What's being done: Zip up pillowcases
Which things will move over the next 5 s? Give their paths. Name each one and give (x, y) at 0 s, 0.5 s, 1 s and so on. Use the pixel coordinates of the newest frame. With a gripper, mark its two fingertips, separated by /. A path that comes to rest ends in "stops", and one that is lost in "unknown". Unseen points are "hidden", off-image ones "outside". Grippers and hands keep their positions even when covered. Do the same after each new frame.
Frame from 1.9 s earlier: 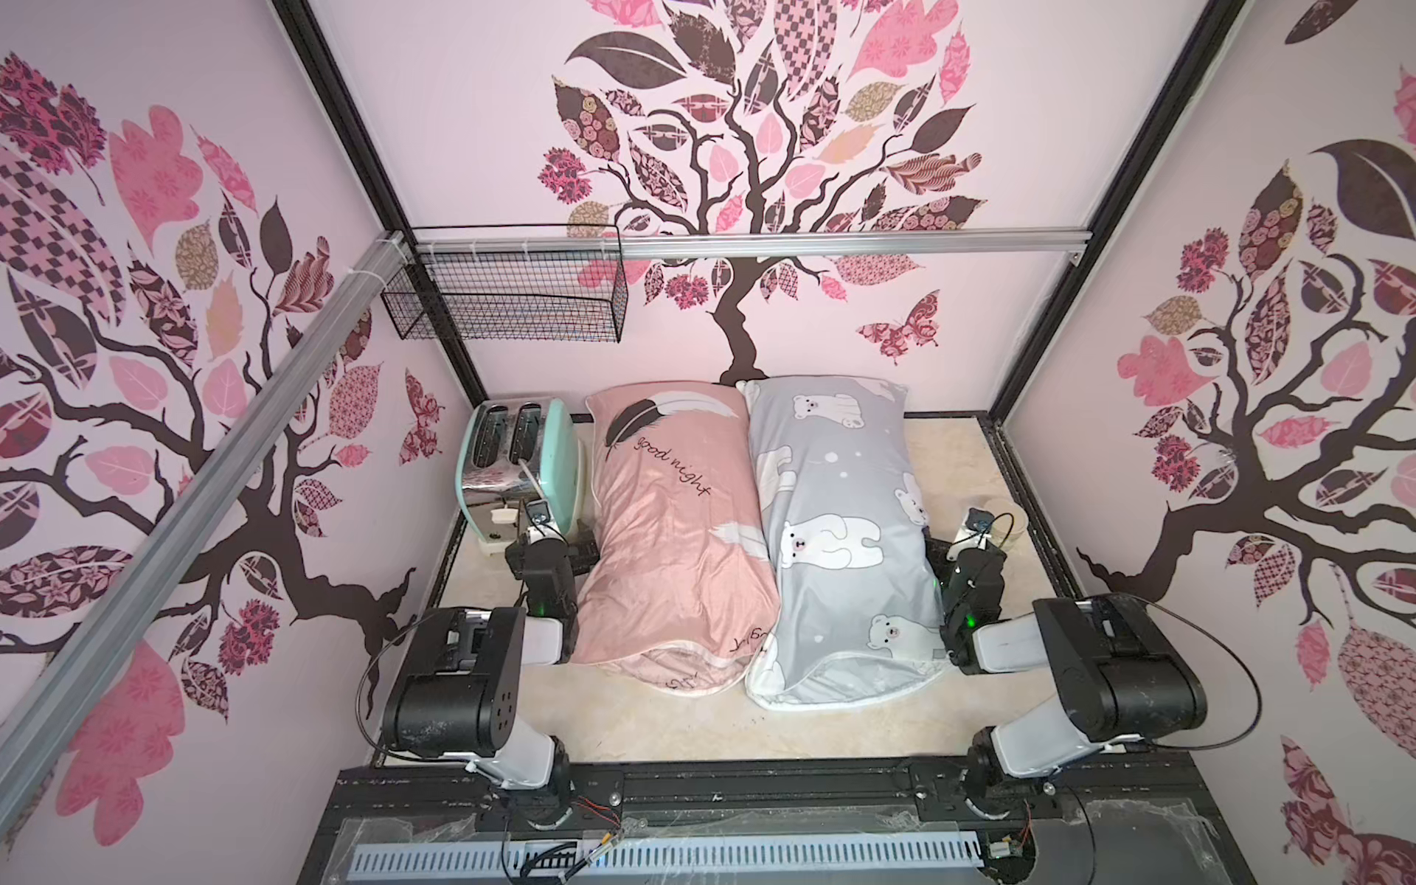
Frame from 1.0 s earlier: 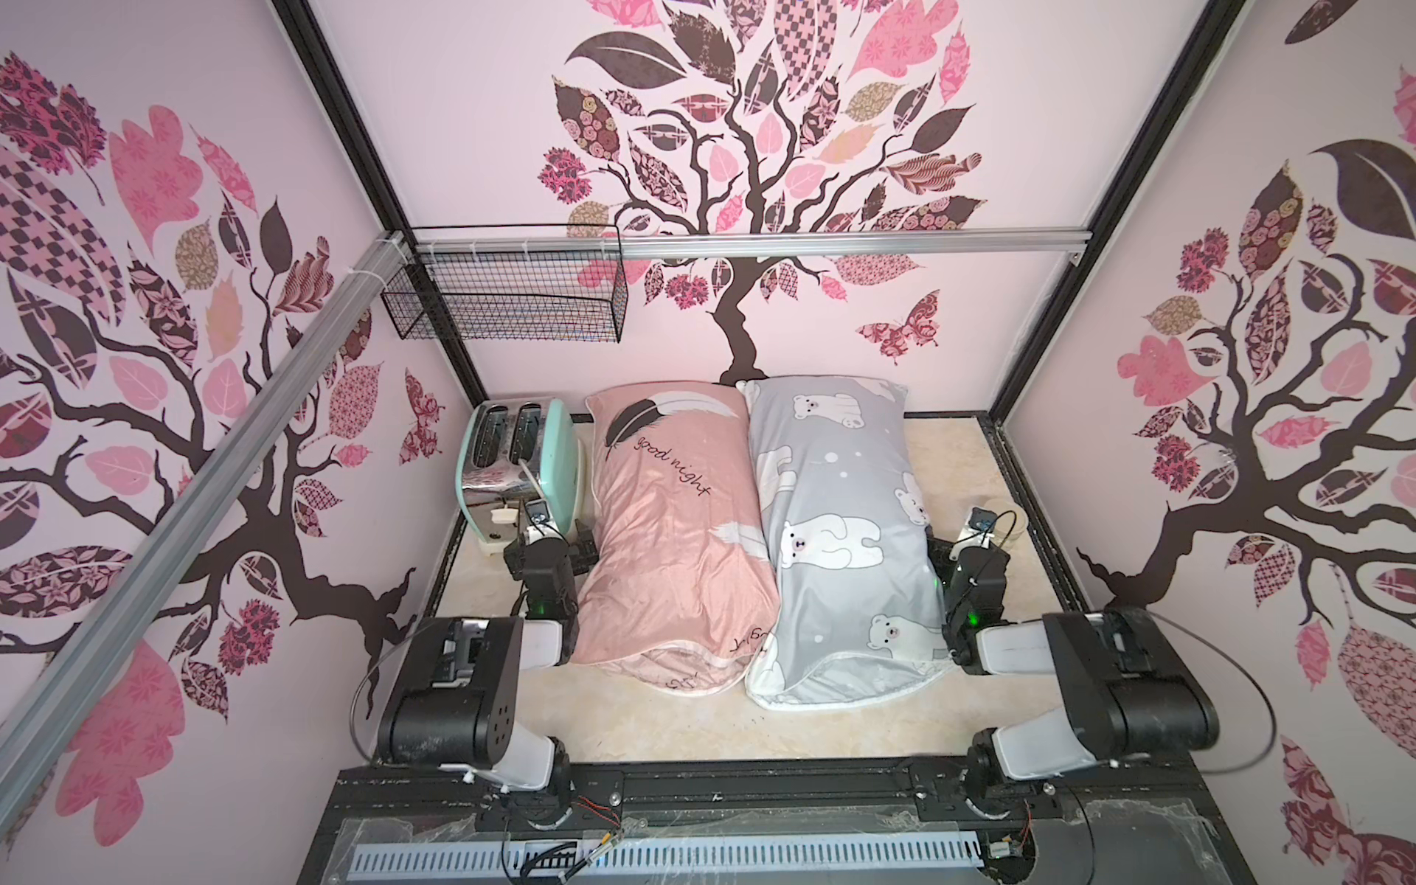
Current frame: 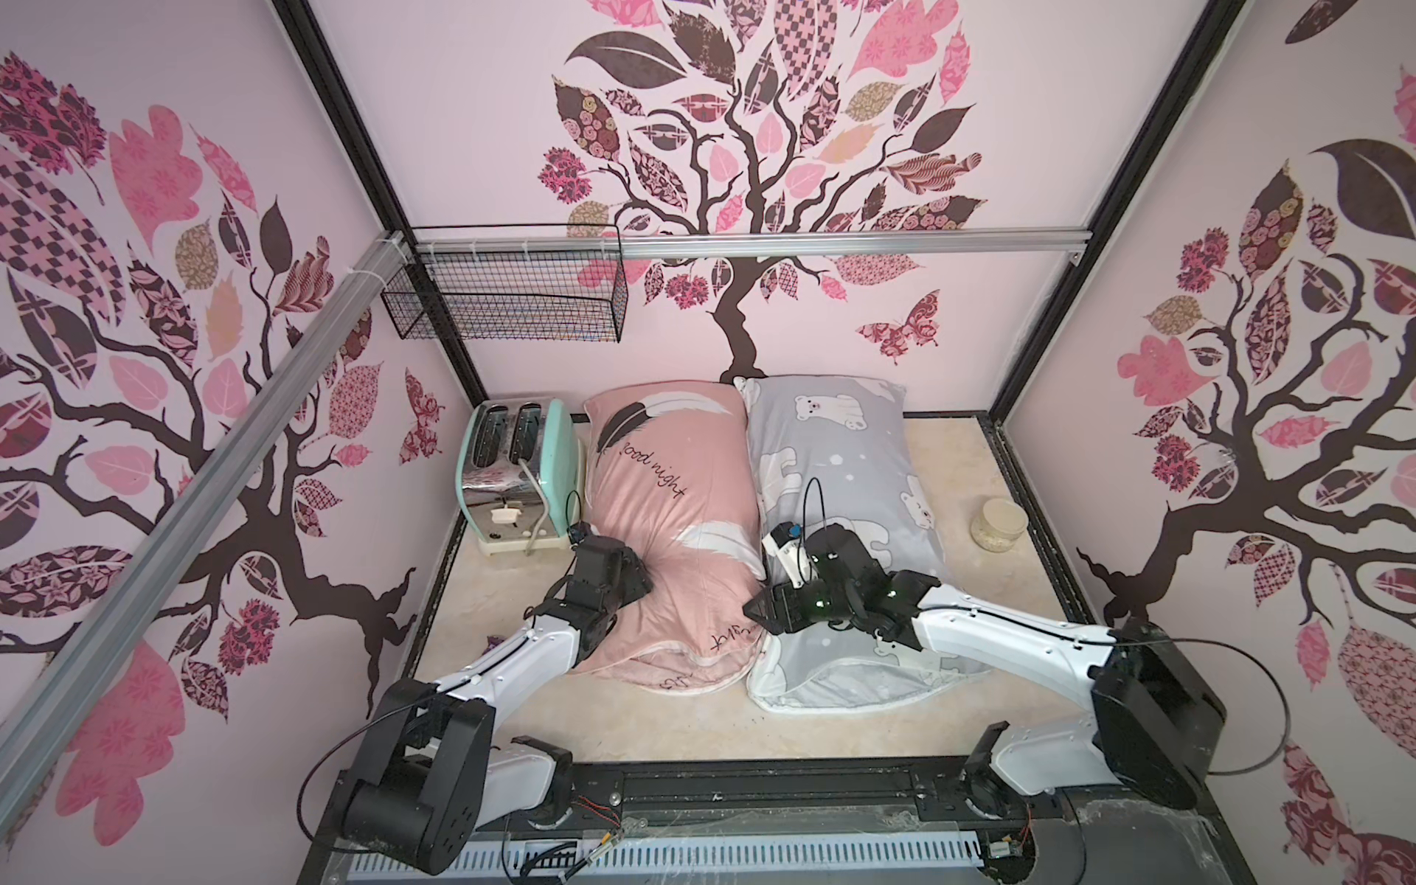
grey polar bear pillow: (850, 549) (877, 545) stops
robot's left gripper: (607, 583)/(641, 566) (595, 577)/(628, 559) (598, 575)/(629, 559) (599, 574)/(629, 559) (599, 574)/(629, 559) (600, 575)/(629, 560) (600, 575)/(629, 560) (581, 565)/(622, 549) (716, 633)/(730, 631) (765, 642)/(772, 640) (748, 631)/(753, 630)
robot's right gripper: (743, 606)/(765, 596) (805, 613)/(831, 607) (768, 624)/(778, 623) (760, 635)/(776, 635) (777, 635)/(798, 638) (766, 628)/(777, 633) (772, 638)/(772, 638) (760, 623)/(760, 623) (789, 635)/(789, 635) (783, 638)/(783, 638) (795, 630)/(795, 630)

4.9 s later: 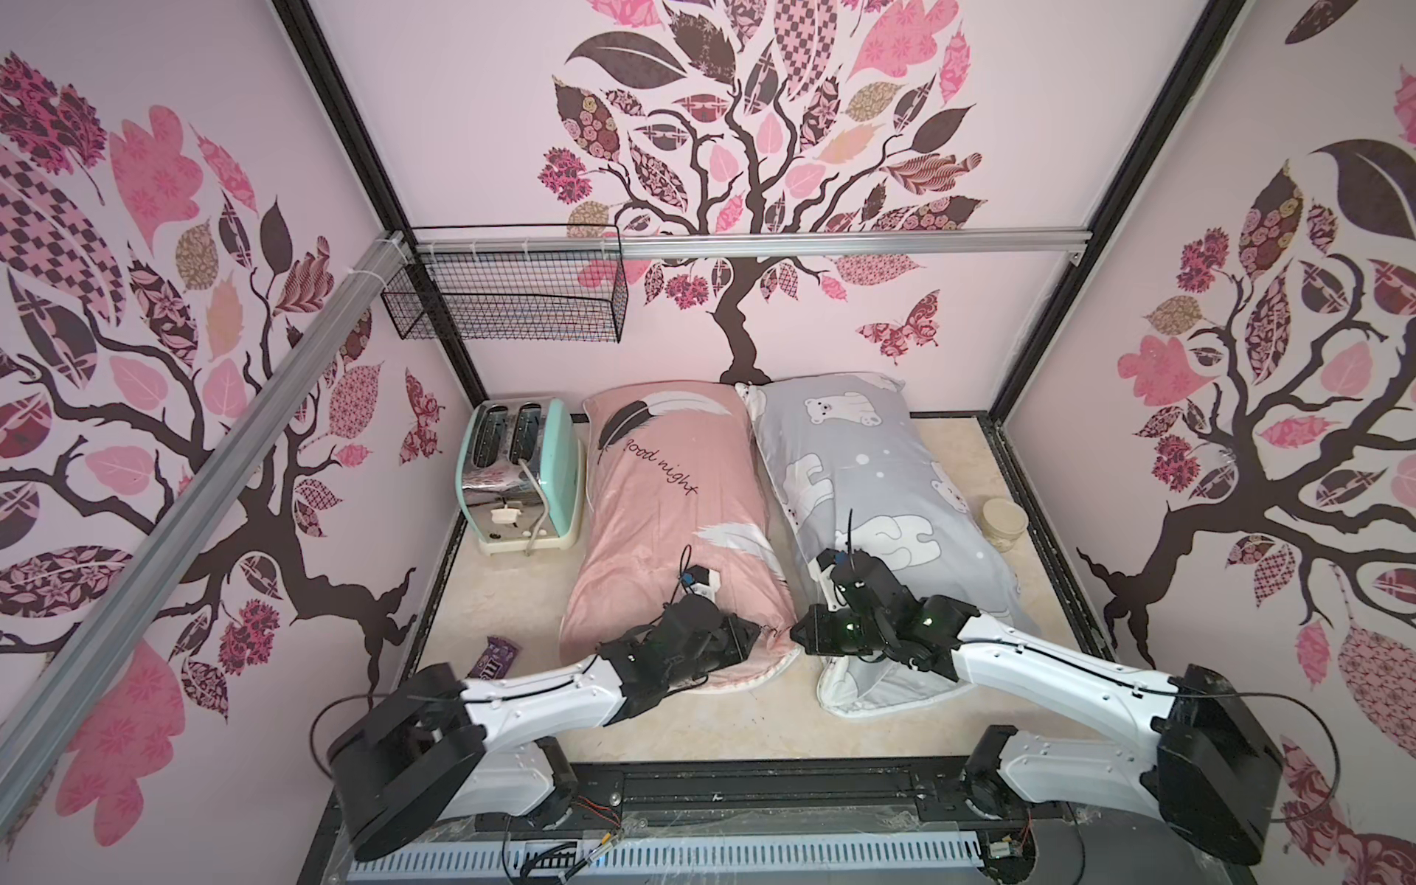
robot's left gripper: (753, 633)/(759, 631) (780, 644)/(783, 643) (795, 650)/(796, 649) (791, 647)/(792, 647) (810, 640)/(811, 639) (795, 659)/(796, 659) (787, 655)/(788, 654) (797, 647)/(800, 646) stops

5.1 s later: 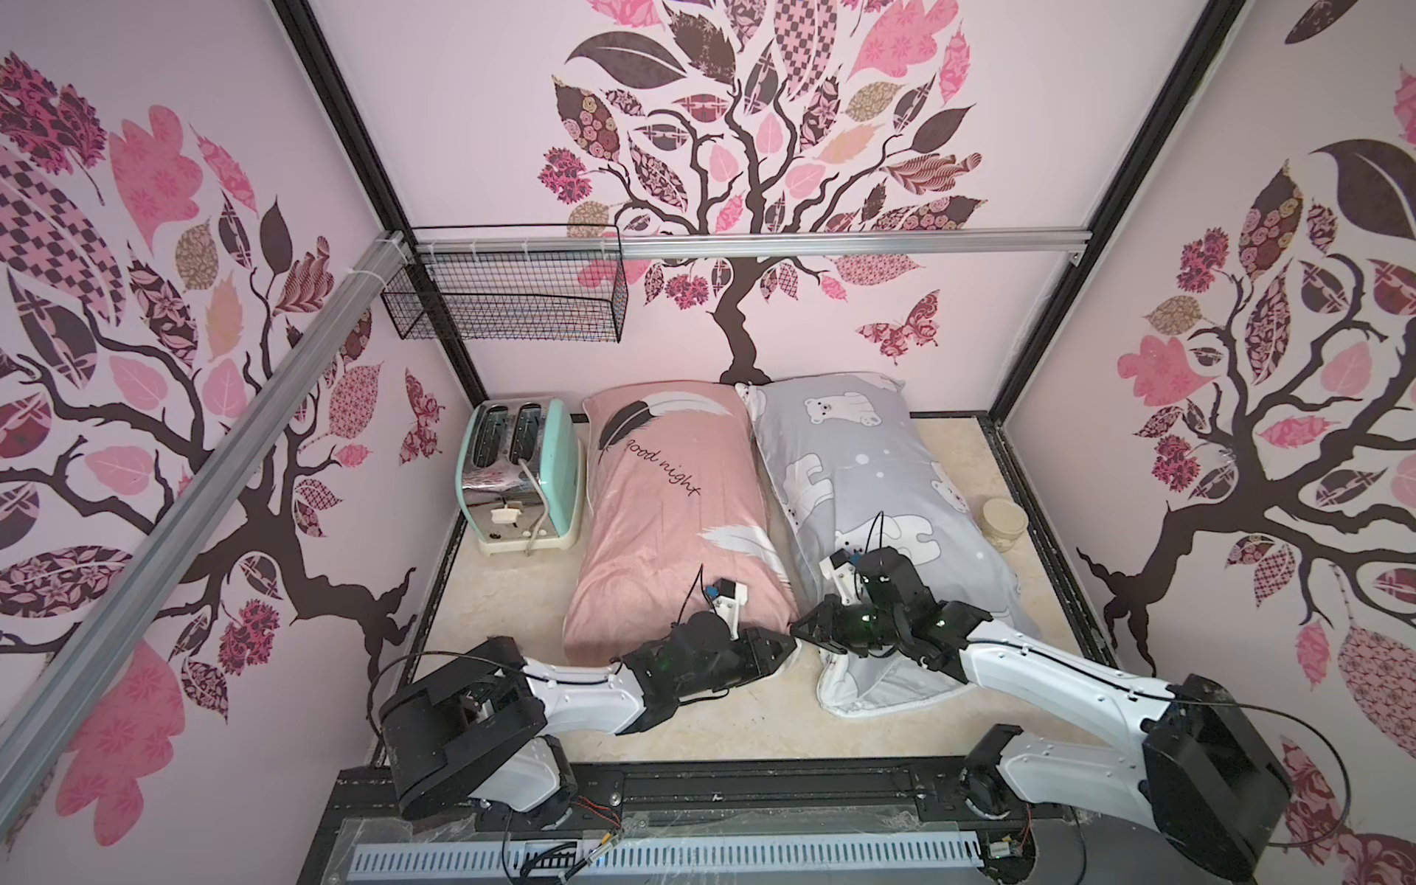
robot's left gripper: (787, 649)/(796, 645) (790, 651)/(799, 646) (794, 649)/(799, 646) (796, 651)/(801, 648) (796, 650)/(797, 650) (791, 645)/(792, 645) (792, 644)/(792, 643) (791, 645)/(792, 644) (785, 646)/(786, 645) (734, 657)/(735, 656) (667, 686)/(668, 686)
robot's right gripper: (790, 625)/(790, 625) (792, 625)/(792, 625) (792, 622)/(792, 622) (793, 623)/(793, 623) (793, 623)/(793, 623) (796, 618)/(802, 620) (793, 621)/(804, 626) (787, 627)/(795, 630) (798, 626)/(798, 626) (806, 590)/(807, 590) (815, 507)/(815, 508)

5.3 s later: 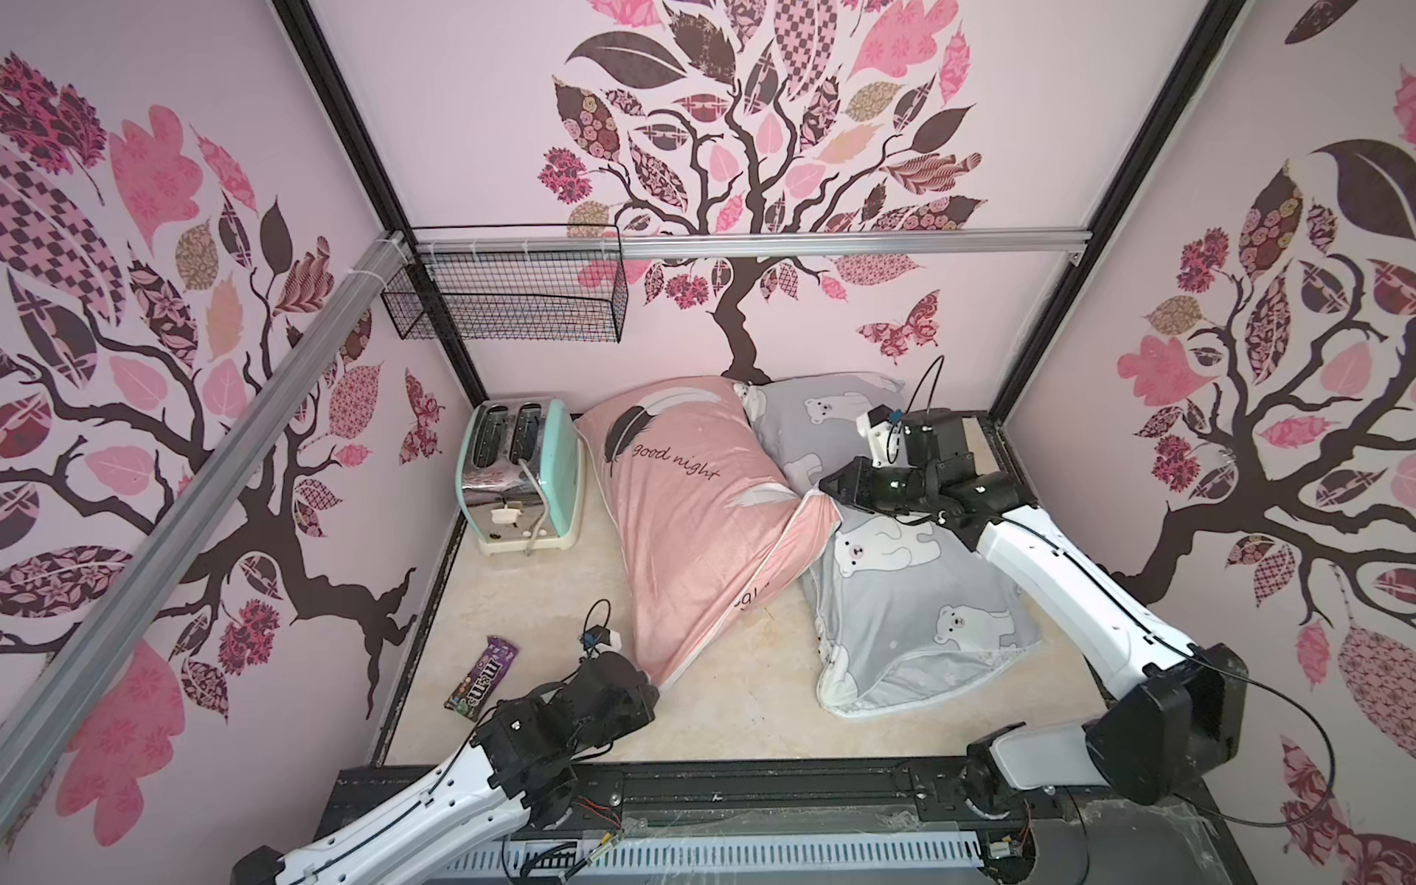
pink good night pillow: (695, 513) (691, 519) (685, 524) (668, 519) (663, 511) (657, 505) (654, 502) (652, 500) (651, 500) (636, 496) (640, 510)
grey polar bear pillow: (881, 544) (881, 544) (873, 543) (838, 536) (837, 530) (829, 527) (822, 526) stops
robot's left gripper: (654, 697)/(655, 697) (696, 611)/(722, 608) (661, 604)/(688, 603) (713, 575)/(747, 577) (760, 556)/(789, 556) (733, 545)/(759, 544) (724, 541)/(748, 538) (723, 540)/(746, 537) (721, 539)/(744, 535) (680, 519)/(720, 512) (722, 566)/(753, 568)
robot's right gripper: (824, 479)/(825, 480) (830, 564)/(879, 566) (880, 571)/(936, 580) (801, 571)/(844, 573) (882, 577)/(936, 590) (881, 596)/(927, 614) (885, 595)/(932, 613) (856, 598)/(887, 609) (862, 607)/(873, 612) (870, 614)/(870, 614) (858, 610)/(858, 610)

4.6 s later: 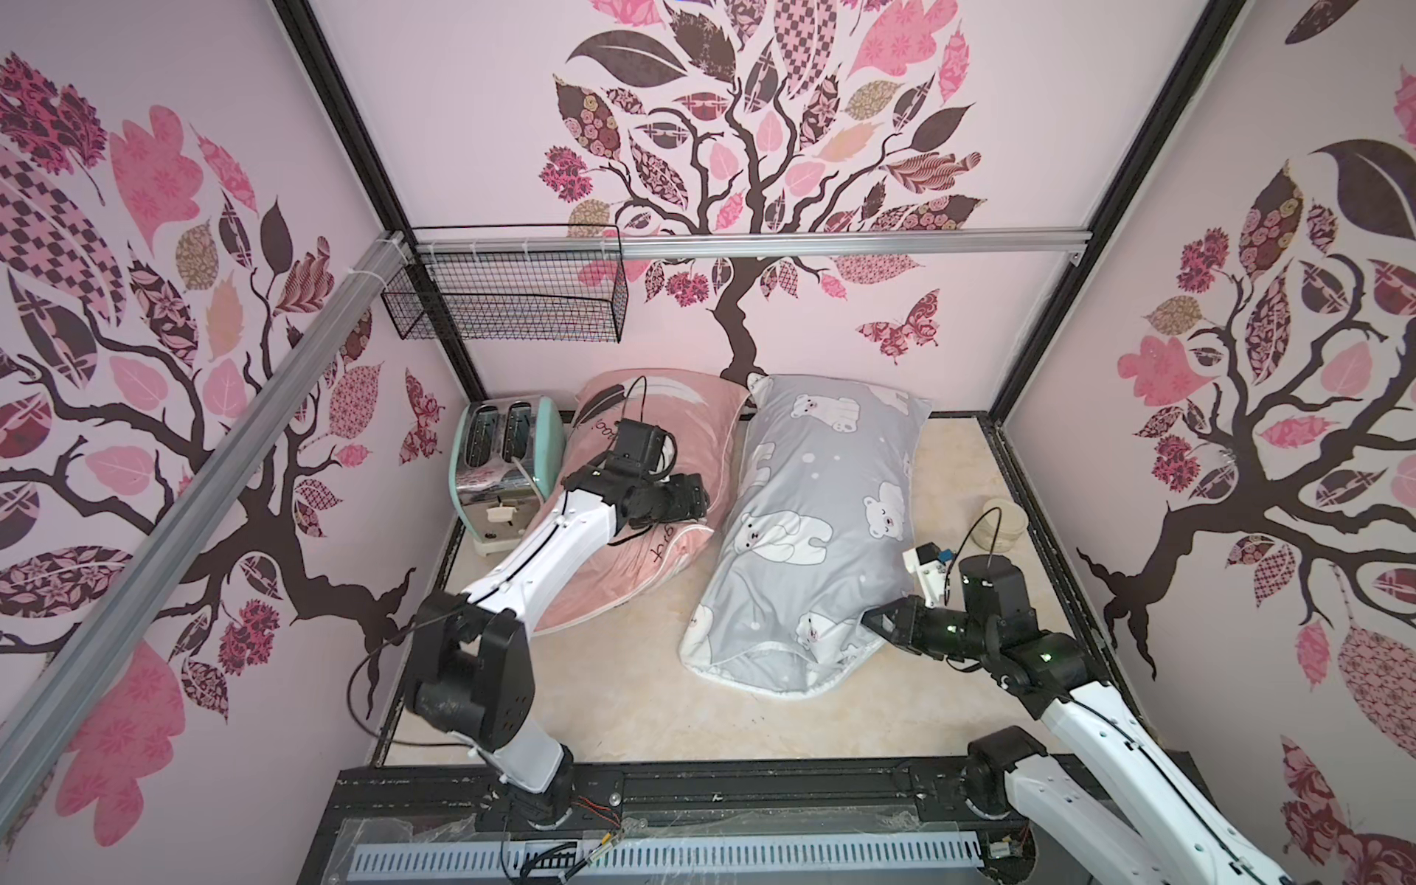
robot's left gripper: (662, 507)/(706, 499) (755, 596)/(784, 598) (846, 631)/(865, 628) (837, 647)/(844, 646) (843, 640)/(856, 634) (847, 659)/(857, 656) (840, 651)/(857, 644) (844, 641)/(858, 631) stops

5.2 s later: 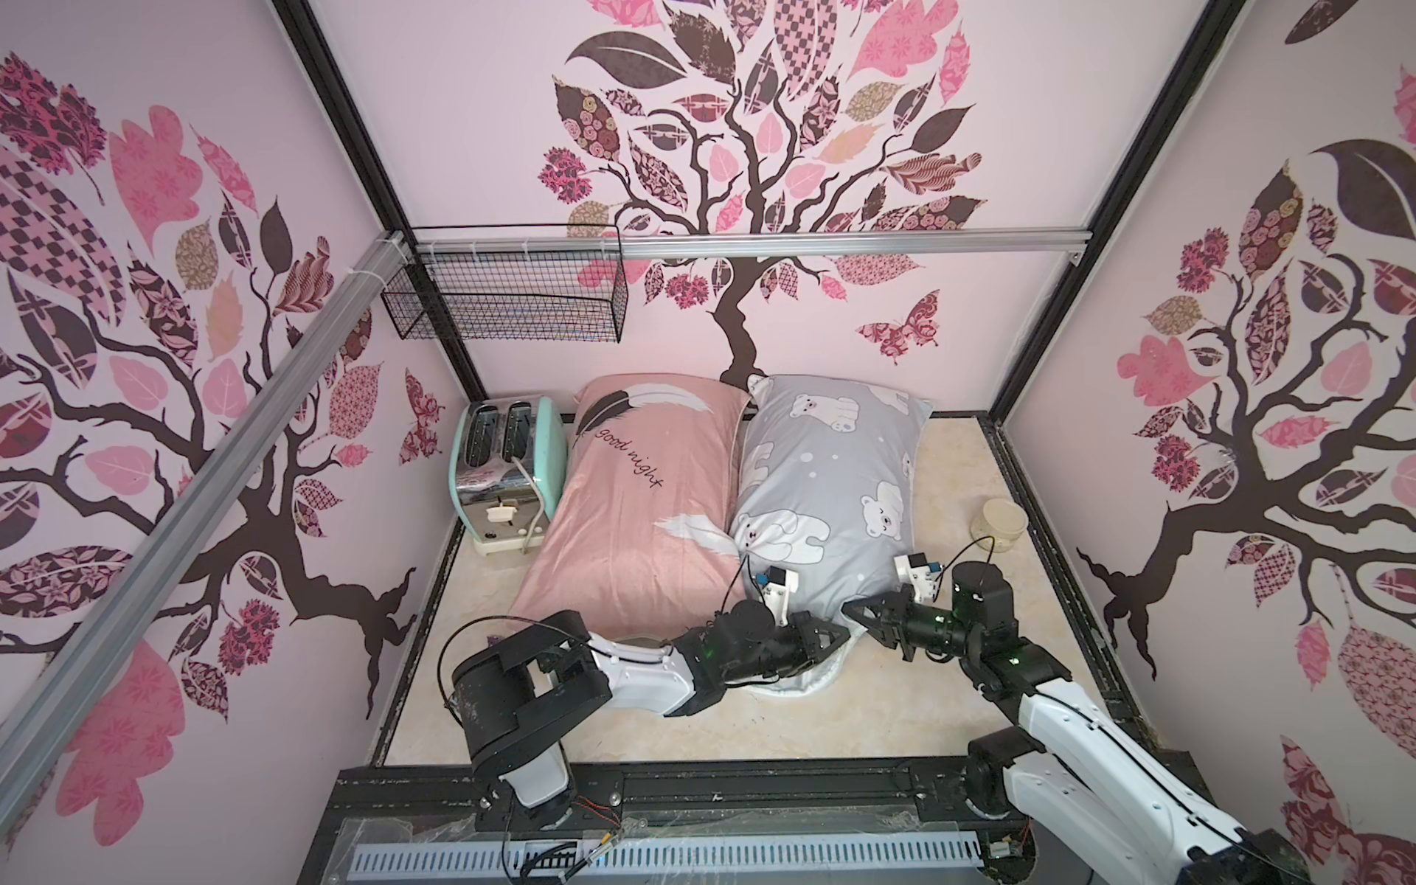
grey polar bear pillow: (819, 531) (819, 529) (823, 520) (836, 507) (841, 524) (842, 528) (835, 524) (832, 522) (832, 529) (832, 527) (828, 509)
robot's left gripper: (846, 635)/(848, 634) (847, 627)/(848, 627) (837, 617)/(838, 617) (811, 653)/(811, 653) (828, 611)/(842, 608) (813, 607)/(827, 601) (794, 597)/(808, 592) (771, 582)/(790, 578) (772, 616)/(800, 616) (781, 655)/(818, 653) (779, 611)/(804, 605)
robot's right gripper: (842, 607)/(842, 607) (853, 593)/(853, 593) (880, 559)/(881, 559) (914, 496)/(914, 496) (889, 572)/(902, 587) (884, 610)/(907, 633) (887, 609)/(920, 639) (885, 607)/(915, 613) (854, 639)/(879, 639) (850, 640)/(867, 641) (851, 648)/(899, 660)

